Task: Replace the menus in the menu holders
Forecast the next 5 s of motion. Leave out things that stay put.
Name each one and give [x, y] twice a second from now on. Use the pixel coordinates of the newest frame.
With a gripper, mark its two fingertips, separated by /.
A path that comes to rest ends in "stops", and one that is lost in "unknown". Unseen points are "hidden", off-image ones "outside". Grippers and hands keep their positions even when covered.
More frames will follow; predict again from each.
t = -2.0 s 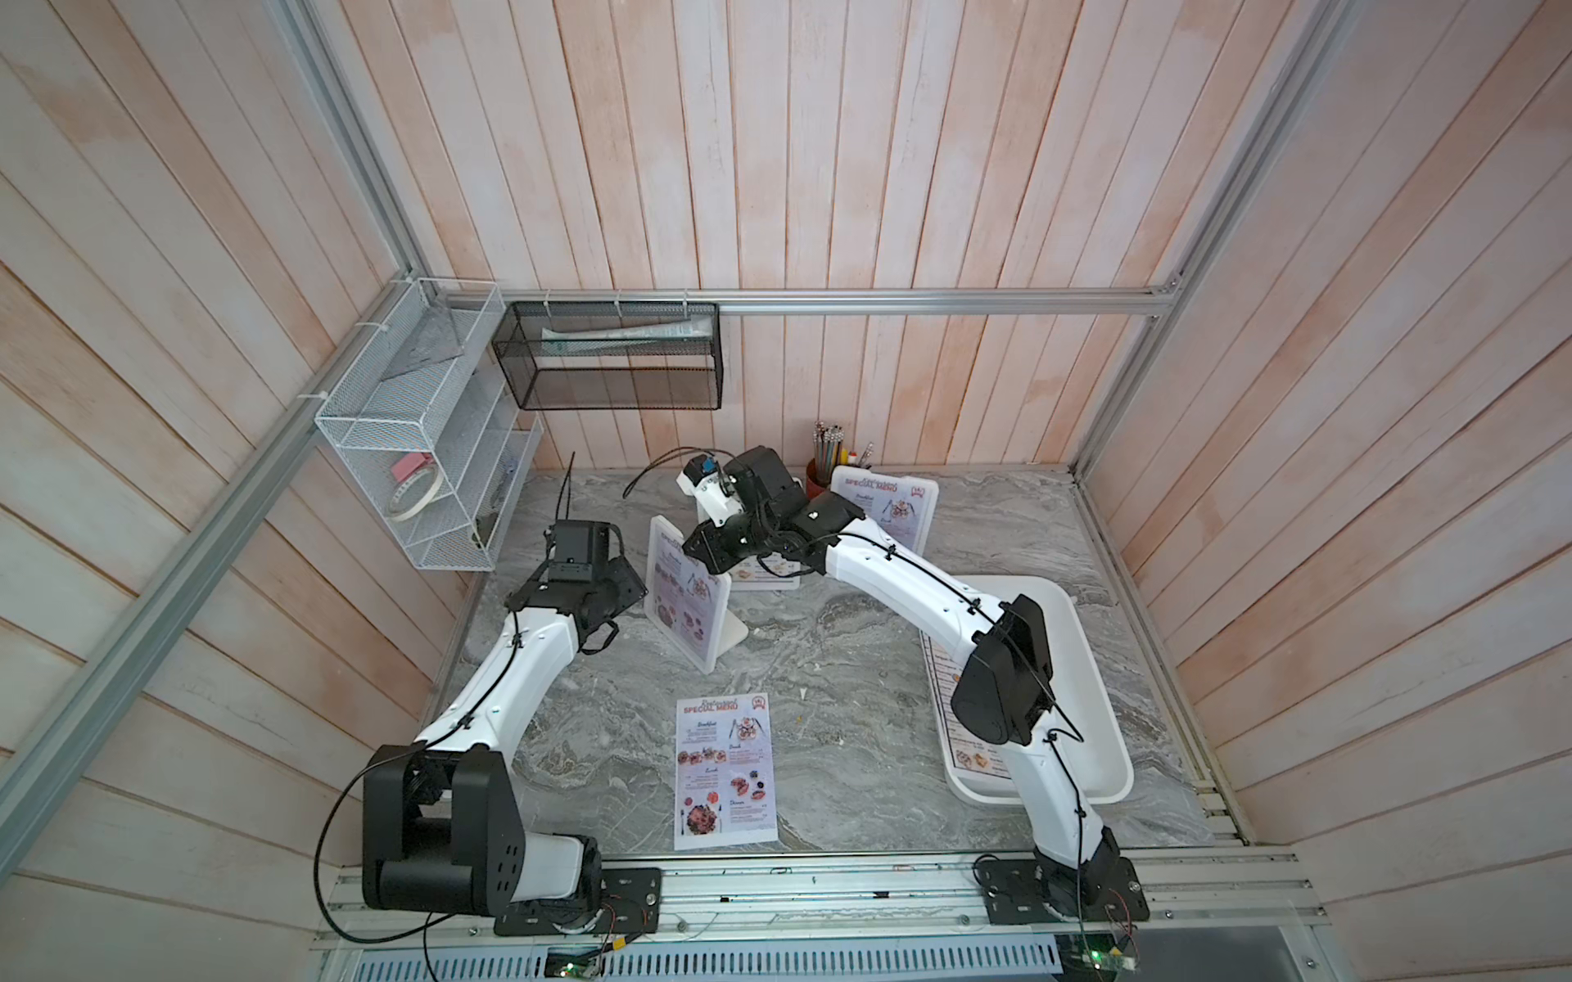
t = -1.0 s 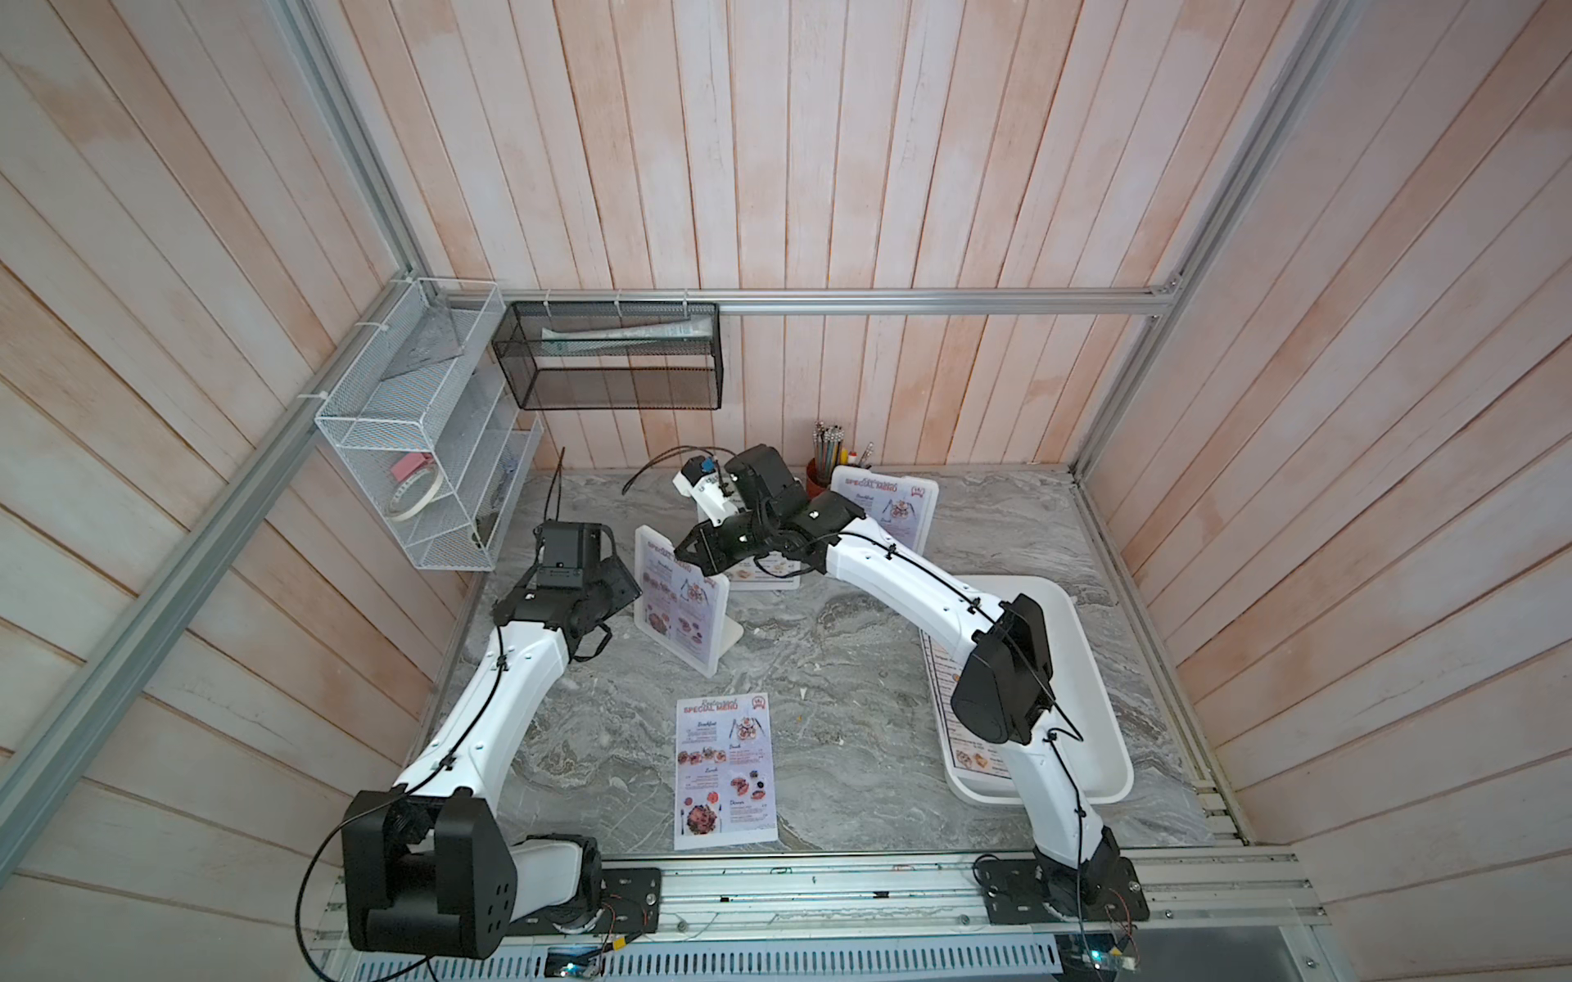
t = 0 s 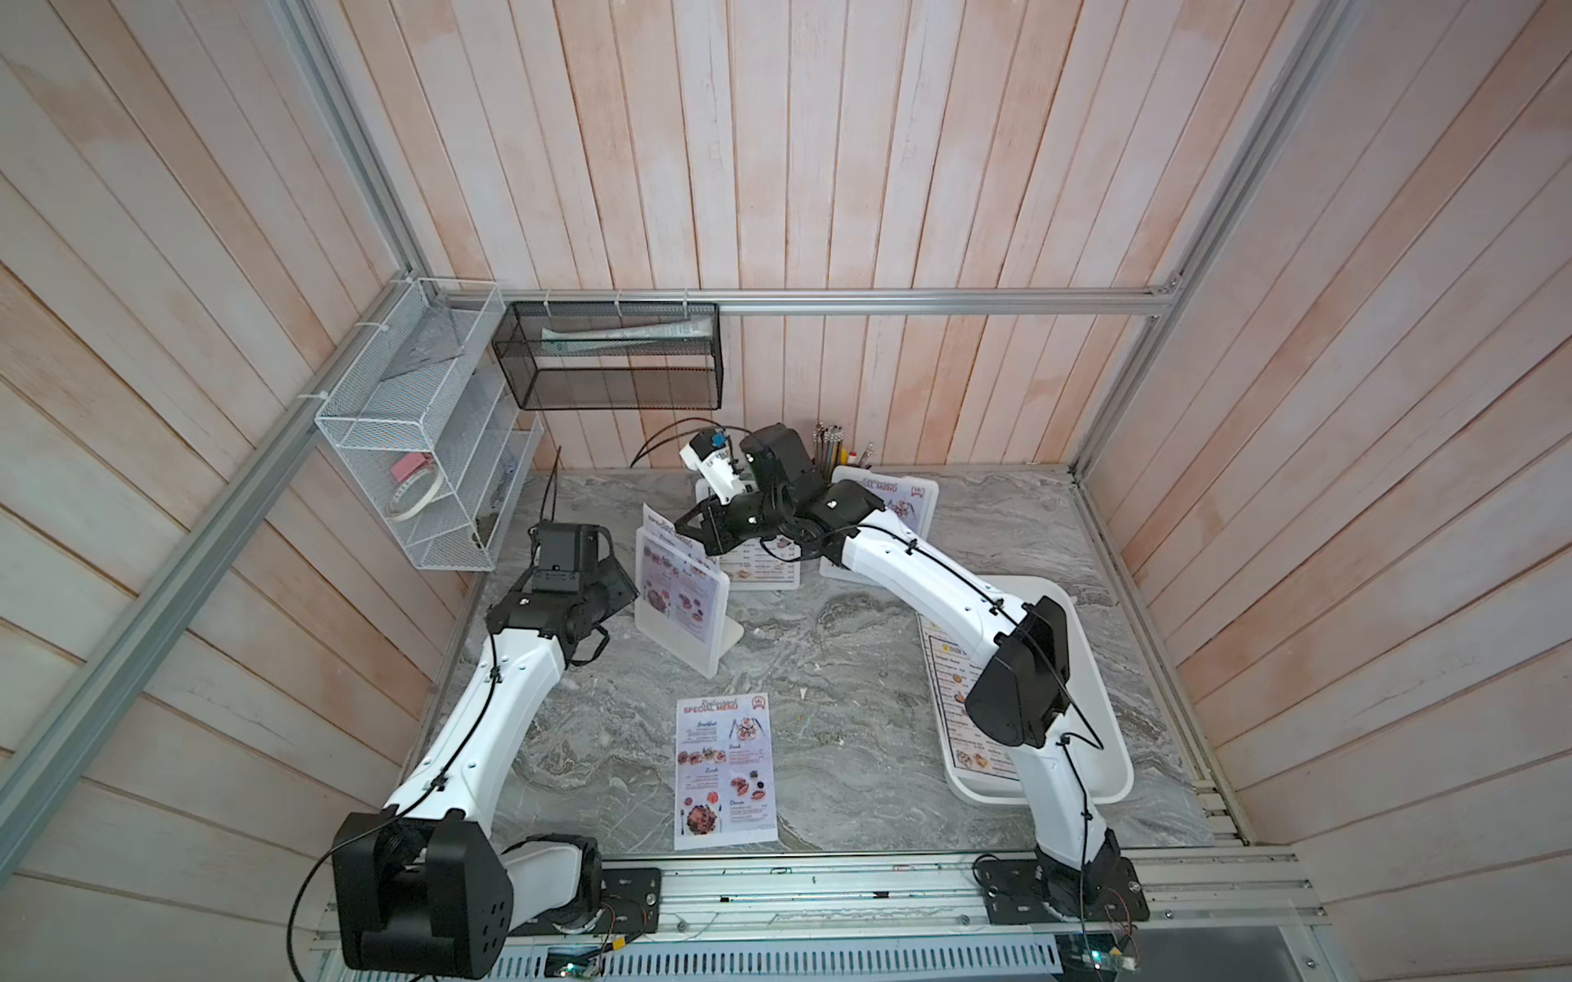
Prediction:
pink special menu sheet: [683, 582] [697, 503] [776, 543] [842, 619] [832, 647] [819, 682] [817, 700] stops
robot's left gripper: [588, 602]/[622, 579] [582, 601]/[617, 578] [575, 596]/[612, 573] [574, 587]/[610, 564] [579, 586]/[616, 564] [590, 578]/[627, 557] [598, 581]/[635, 561] [608, 604]/[646, 585] [599, 625]/[639, 605] [657, 601]/[701, 592] [815, 643]/[858, 650]
robot's right gripper: [675, 527]/[675, 527] [712, 459]/[712, 459] [849, 529]/[849, 529] [889, 573]/[889, 573] [849, 610]/[849, 610] [832, 641]/[832, 641] [836, 650]/[836, 650] [812, 610]/[826, 597] [789, 551]/[811, 537] [957, 595]/[989, 613] [975, 653]/[1008, 678]

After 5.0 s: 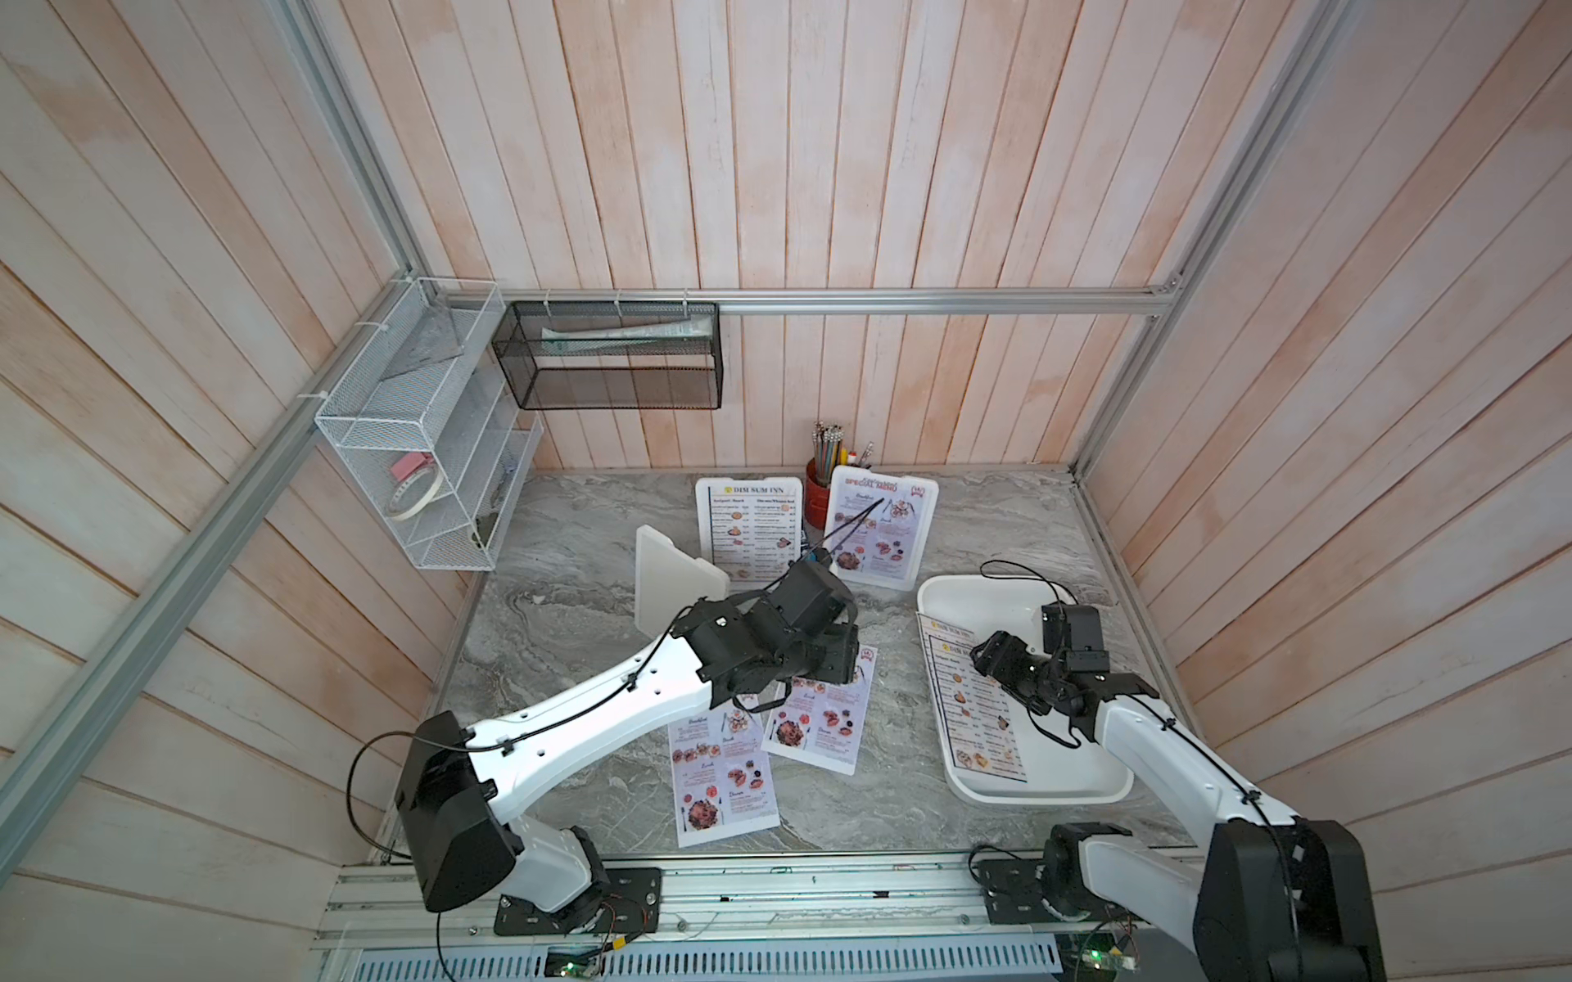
white dim sum menu sheet: [973, 700] [968, 695] [965, 695] [963, 695] [963, 695] [963, 695] [961, 696] [960, 696] [958, 697] [921, 675] [884, 654]
robot's left gripper: [815, 643]/[858, 650] [884, 659]/[921, 665] [910, 669]/[933, 671] [926, 679]/[933, 679] [940, 739]/[951, 741] [932, 768]/[952, 770] [940, 770]/[958, 772] [948, 770]/[965, 773] [951, 773]/[954, 773] [956, 755]/[956, 755] [944, 700]/[944, 700]
robot's right gripper: [975, 653]/[1008, 678] [966, 667]/[995, 692] [958, 666]/[983, 689] [959, 667]/[983, 690] [959, 668]/[983, 691] [959, 669]/[982, 692] [958, 670]/[982, 692] [958, 672]/[981, 694] [957, 672]/[981, 694] [978, 636]/[1004, 657] [978, 617]/[1004, 637]

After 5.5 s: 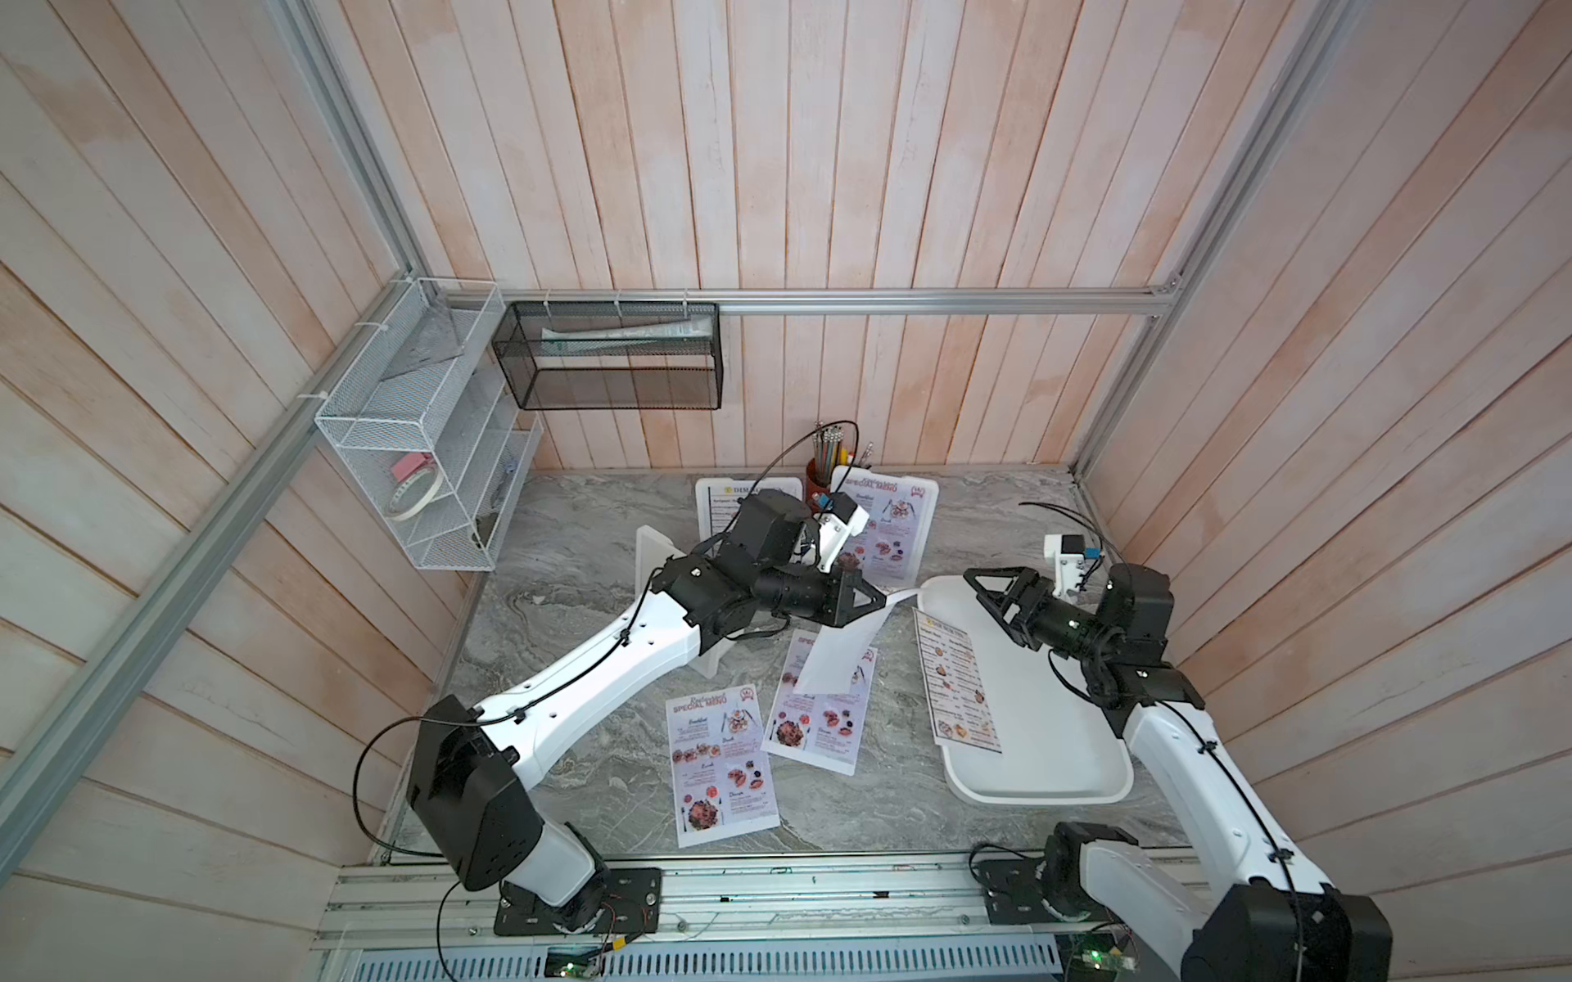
white dim sum menu sheet: [850, 633] [863, 625] [874, 618] [879, 625] [884, 621] [868, 633] [883, 627] [894, 629] stops
robot's left gripper: [885, 603]/[885, 603] [881, 600]/[881, 600] [888, 612]/[888, 612] [896, 634]/[896, 634] [898, 643]/[898, 643] [897, 631]/[897, 631] [896, 634]/[896, 634] [902, 637]/[902, 637] [914, 651]/[914, 651] [910, 663]/[910, 663] [898, 665]/[899, 667]
robot's right gripper: [968, 573]/[979, 593] [937, 572]/[936, 602] [920, 577]/[915, 610] [920, 586]/[913, 618] [920, 589]/[909, 619] [929, 598]/[918, 631] [940, 604]/[933, 638] [922, 610]/[915, 646] [919, 608]/[911, 643] [919, 609]/[914, 627] [922, 596]/[921, 603]

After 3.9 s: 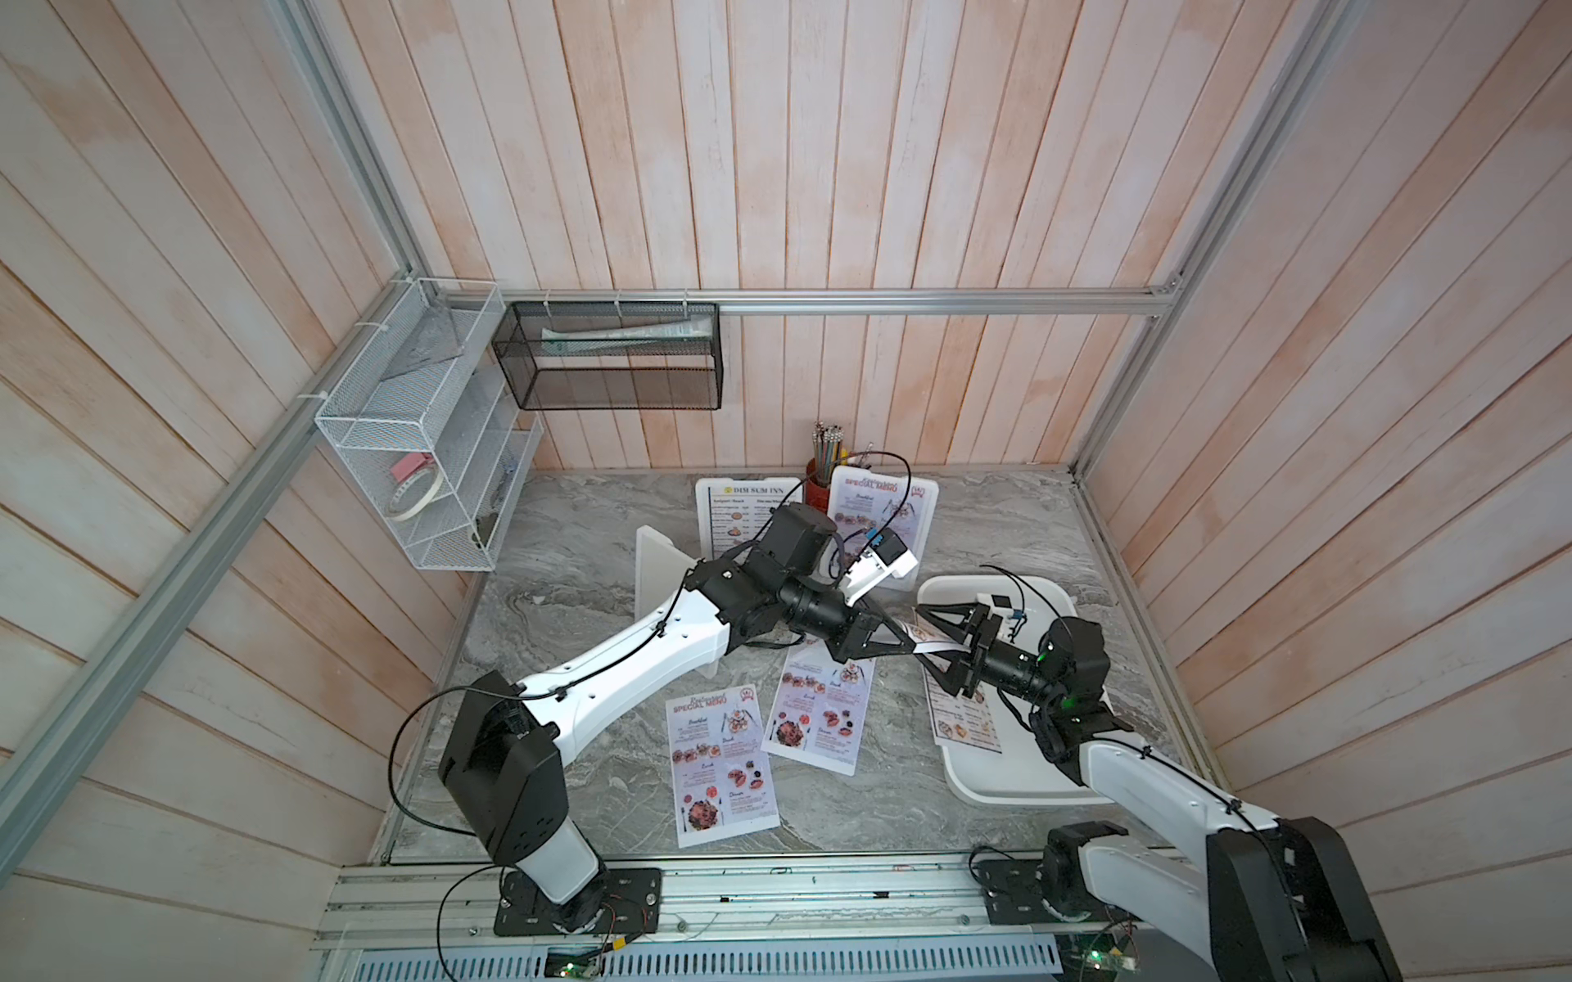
white dim sum menu sheet: [904, 631] [904, 627] [904, 623] [905, 619] [908, 612] [896, 611] [881, 613] [873, 610] [849, 577] stops
robot's left gripper: [912, 648]/[912, 648] [912, 659]/[912, 659] [902, 666]/[902, 667] [877, 658]/[893, 669] [840, 662]/[867, 663] [846, 649]/[869, 626] [847, 636]/[867, 608] [824, 610]/[842, 583] [813, 575]/[829, 553] [807, 558]/[820, 547] [811, 544]/[816, 541]
robot's right gripper: [918, 609]/[911, 644] [919, 609]/[913, 629] [922, 596]/[920, 604] [920, 583]/[920, 587] [918, 584]/[918, 587] [904, 583]/[904, 586] [889, 585]/[889, 588] [888, 595]/[888, 596] [877, 601]/[877, 602] stops

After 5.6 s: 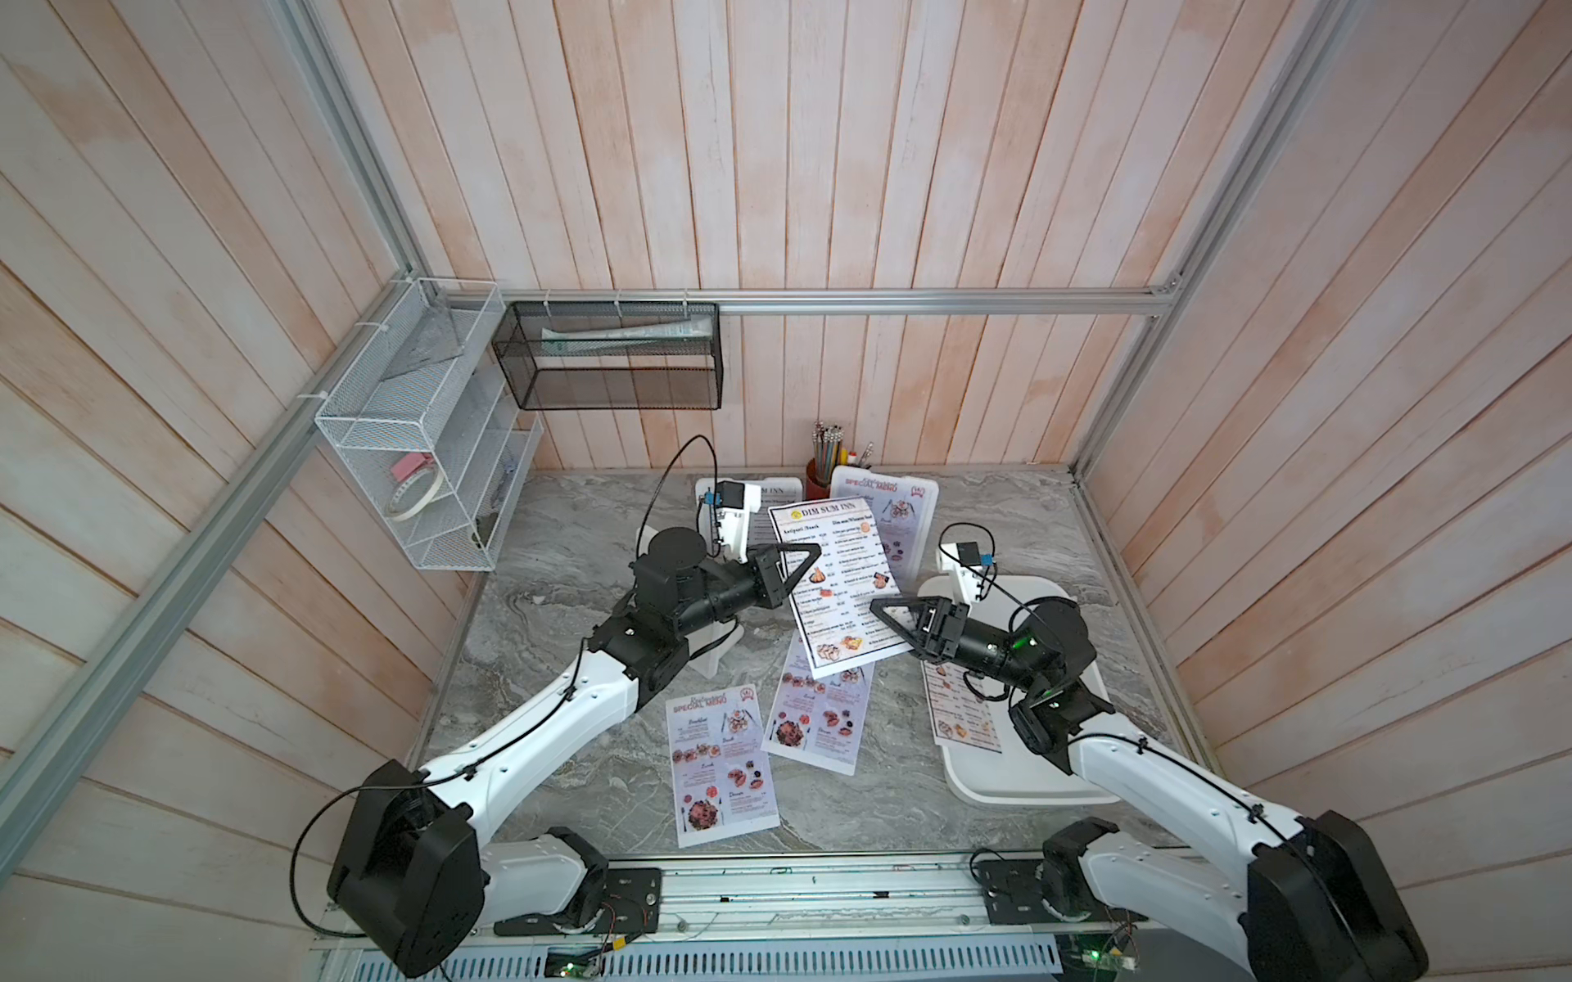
white dim sum menu sheet: [840, 584] [835, 584] [831, 604] [831, 597] [828, 562] [824, 527] [802, 516] [769, 520] [745, 504] stops
robot's left gripper: [819, 550]/[819, 550] [823, 565]/[823, 565] [825, 590]/[825, 590] [828, 597]/[828, 597] [815, 578]/[826, 585] [665, 524]/[699, 510] [598, 603]/[627, 577] [609, 597]/[637, 572] [616, 605]/[644, 581] [602, 621]/[633, 594] [610, 631]/[644, 606]
robot's right gripper: [873, 604]/[871, 609] [875, 636]/[884, 629] [866, 617]/[872, 600] [872, 601]/[872, 595] [870, 593]/[870, 593] [863, 526]/[863, 526] [808, 508]/[808, 508] [788, 511]/[788, 511] [761, 499]/[761, 499] [747, 484]/[747, 484] [750, 487]/[750, 487]

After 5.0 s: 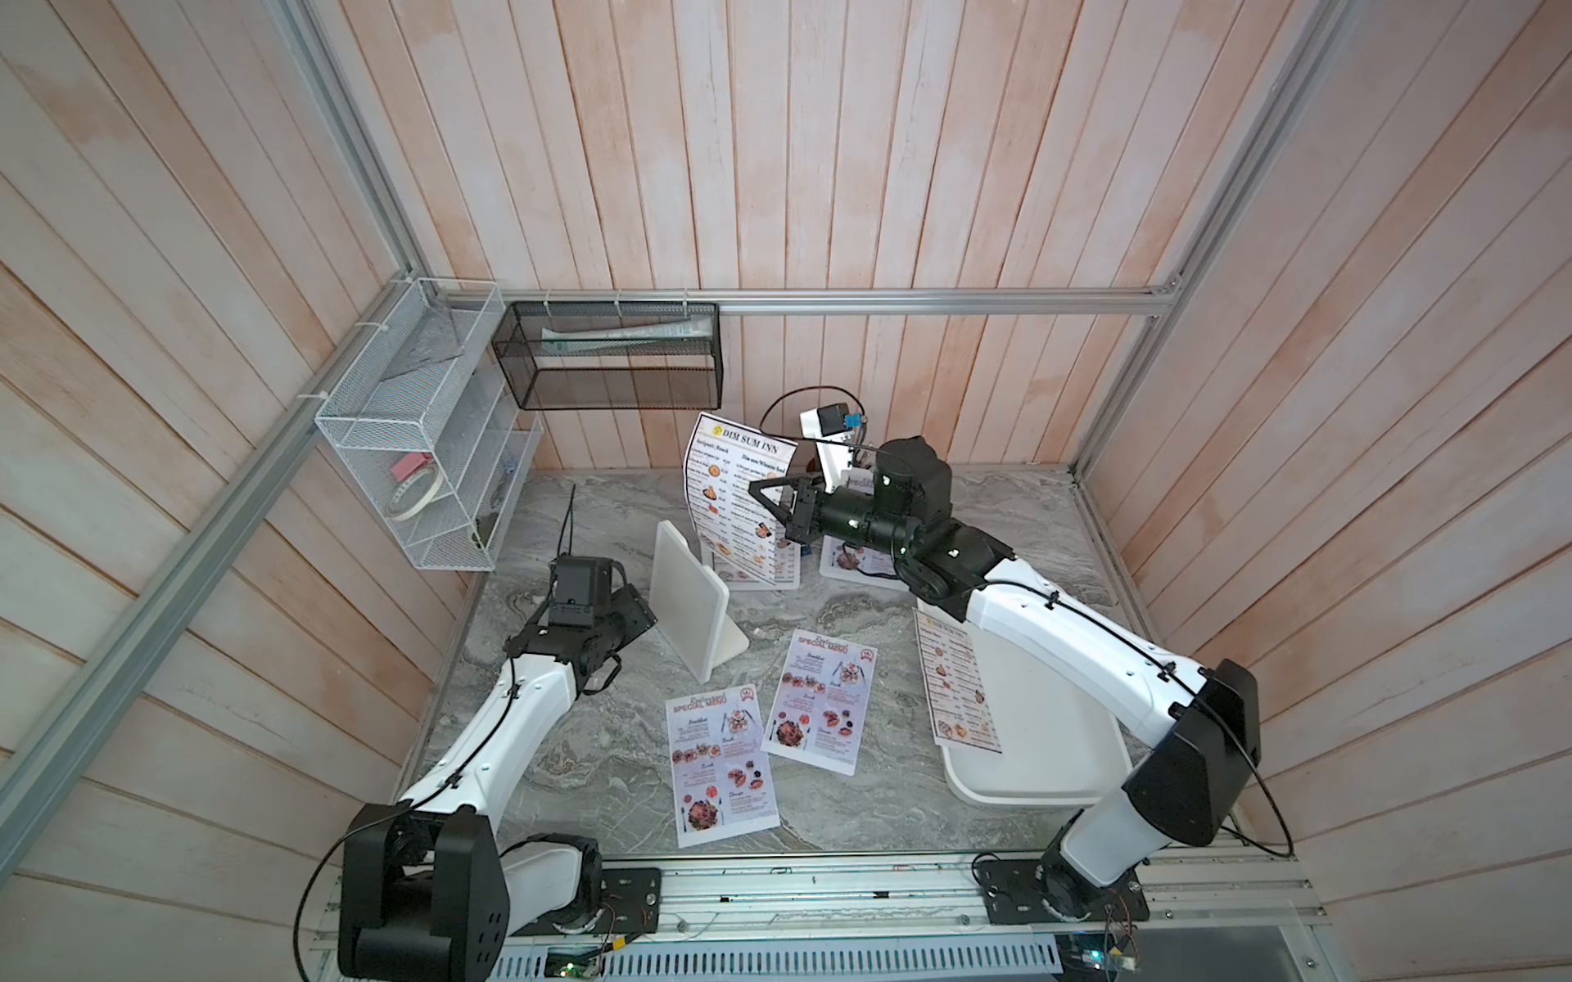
robot's left gripper: [610, 631]/[644, 606] [615, 628]/[650, 604] [615, 628]/[650, 606] [617, 628]/[651, 607] [621, 626]/[655, 605] [626, 624]/[658, 606] [626, 619]/[659, 601] [628, 618]/[660, 601] [630, 617]/[662, 601] stops

